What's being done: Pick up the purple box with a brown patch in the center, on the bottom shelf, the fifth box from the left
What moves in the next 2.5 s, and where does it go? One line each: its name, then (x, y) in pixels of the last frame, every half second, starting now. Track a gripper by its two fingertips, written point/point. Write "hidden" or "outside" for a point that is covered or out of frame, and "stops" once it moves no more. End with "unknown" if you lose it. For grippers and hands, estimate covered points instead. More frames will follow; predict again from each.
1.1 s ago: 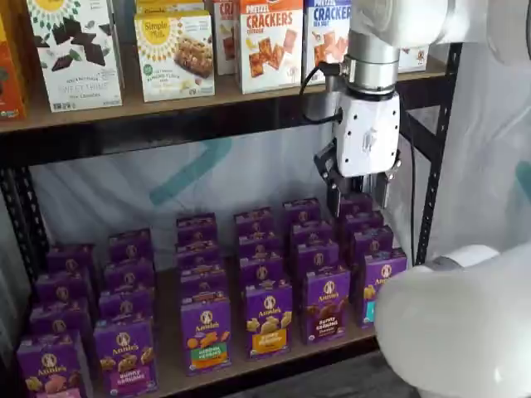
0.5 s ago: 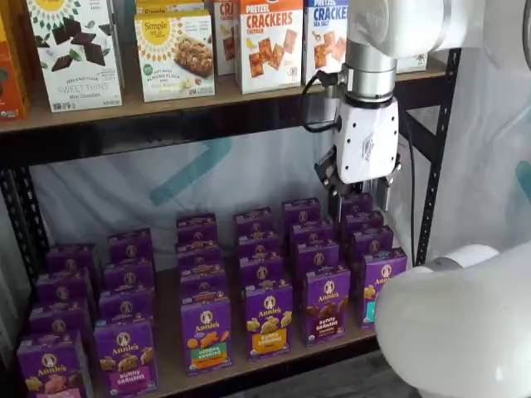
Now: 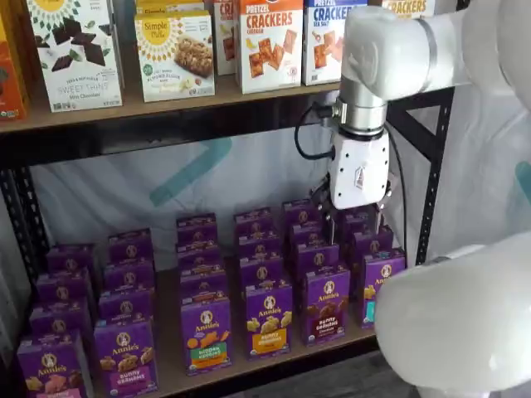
white robot gripper with black fingers: (331, 245)/(377, 234) (324, 265)/(367, 257) (322, 283)/(362, 274) (318, 301)/(357, 292) (315, 310)/(353, 302) (315, 314)/(352, 307)

